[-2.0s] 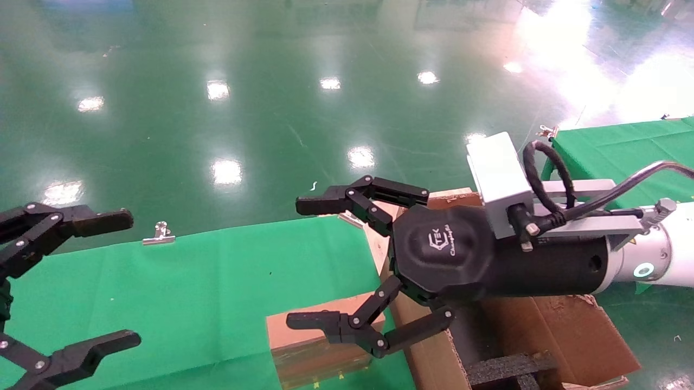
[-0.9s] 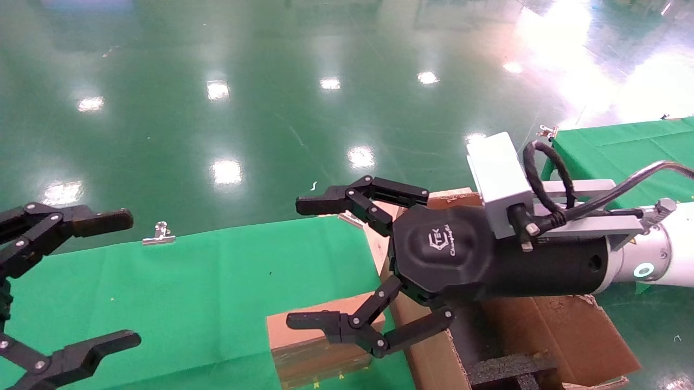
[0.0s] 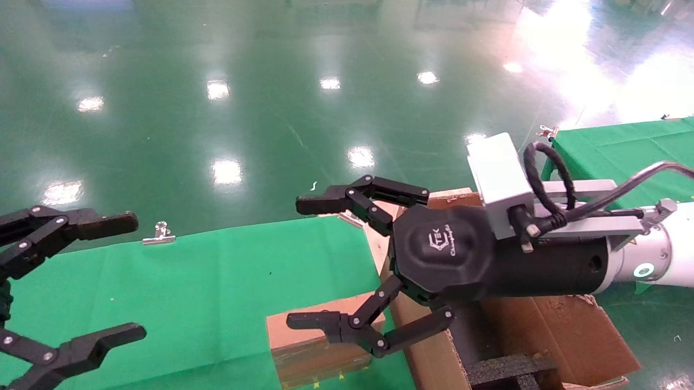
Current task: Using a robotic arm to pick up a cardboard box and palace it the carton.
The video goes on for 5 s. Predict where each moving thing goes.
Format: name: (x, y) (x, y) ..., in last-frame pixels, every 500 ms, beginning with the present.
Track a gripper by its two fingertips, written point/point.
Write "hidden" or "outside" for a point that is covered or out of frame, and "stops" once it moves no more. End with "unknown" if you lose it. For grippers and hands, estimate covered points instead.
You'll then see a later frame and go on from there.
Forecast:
small brown cardboard box: (323, 341) (323, 341) (323, 341) (323, 341) (323, 341) (324, 344) (325, 347) (323, 272) (362, 183) (463, 179) (522, 207)
robot's left gripper: (45, 357)/(44, 247) (60, 336)/(58, 257) (72, 308)/(70, 276) (73, 295)/(73, 288) (73, 295)/(73, 287) (71, 310)/(69, 274) (59, 338)/(56, 256) (44, 358)/(43, 246) stops
robot's right gripper: (299, 312)/(304, 223) (307, 349)/(305, 277) (319, 351)/(312, 294) (334, 358)/(320, 307) (337, 363)/(322, 314) (332, 357)/(320, 321) (327, 348)/(321, 330) (330, 279)/(327, 265) (366, 168)/(365, 154) (478, 169)/(478, 155) (554, 221)/(556, 209)

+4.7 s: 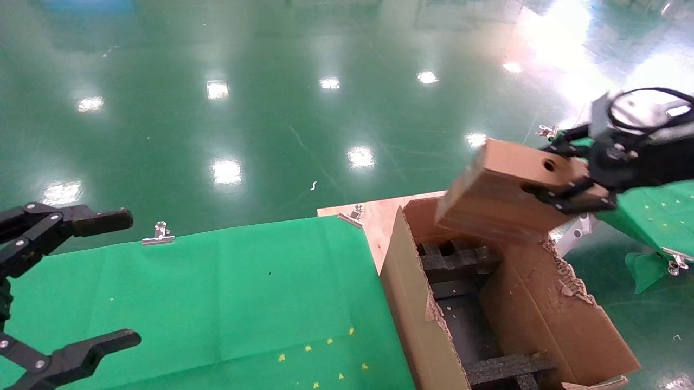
small brown cardboard box: (513, 193) (529, 216) (544, 240) (550, 257) (553, 273) (559, 279) (560, 282) (550, 289) (532, 296) (528, 302) (523, 309)
robot's right gripper: (520, 188)/(521, 175) (563, 231)/(565, 220) (563, 232)/(566, 222) (553, 251)/(559, 245) (554, 261)/(562, 256) (561, 260)/(570, 256) (567, 265)/(577, 262) (550, 270)/(559, 268) (532, 278)/(540, 275) (524, 287)/(532, 285) (518, 299)/(525, 297)

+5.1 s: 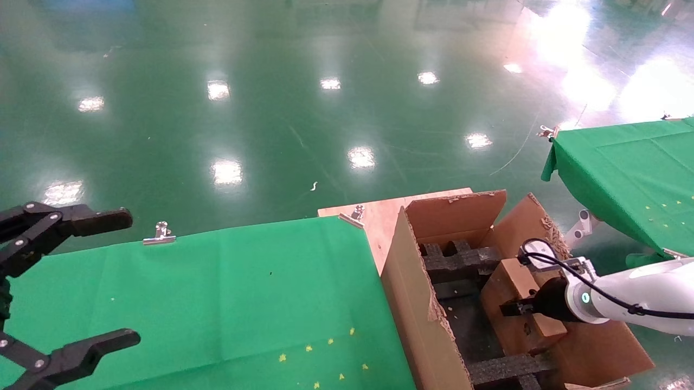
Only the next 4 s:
small brown cardboard box: (522, 310) (514, 313) (506, 316) stops
robot's right gripper: (517, 301)/(524, 299) (516, 301)/(524, 299) (513, 288)/(530, 282) (478, 216)/(508, 209) (441, 166)/(475, 159) (423, 180)/(456, 170) (377, 210)/(406, 190) (333, 242)/(356, 206) (304, 273)/(319, 213)

